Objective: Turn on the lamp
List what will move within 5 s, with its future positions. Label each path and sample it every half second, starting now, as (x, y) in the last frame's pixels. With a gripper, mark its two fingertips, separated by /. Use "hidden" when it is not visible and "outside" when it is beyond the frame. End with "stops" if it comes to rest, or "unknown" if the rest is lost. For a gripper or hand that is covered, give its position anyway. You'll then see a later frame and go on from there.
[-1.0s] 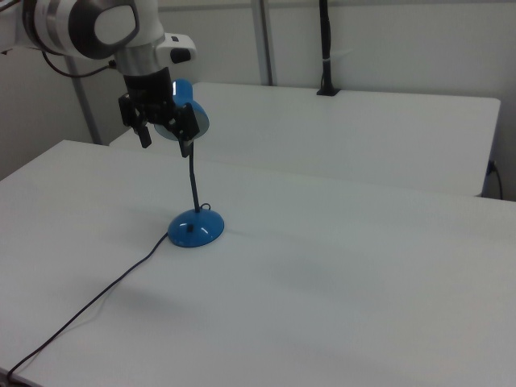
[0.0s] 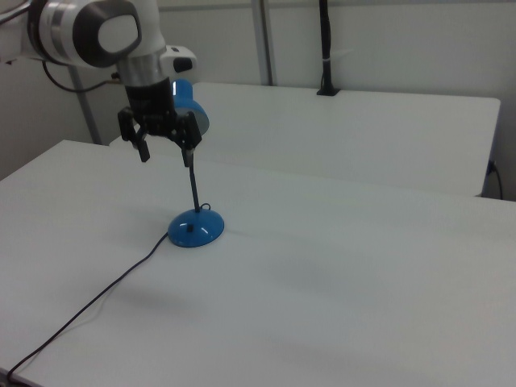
gripper: (189, 164)/(150, 160) (198, 190)/(159, 190) (188, 208)/(178, 206) (189, 219)/(188, 219) (186, 220)/(186, 220) (186, 225)/(186, 225) stops

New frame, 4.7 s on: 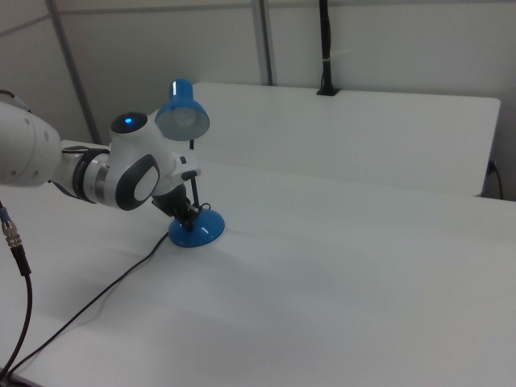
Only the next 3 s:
gripper: (189, 226)/(189, 226) (190, 225)/(190, 225) (194, 223)/(193, 223) (196, 219)/(196, 219) (196, 229)/(191, 227) (194, 239)/(164, 232) (195, 210)/(161, 202)

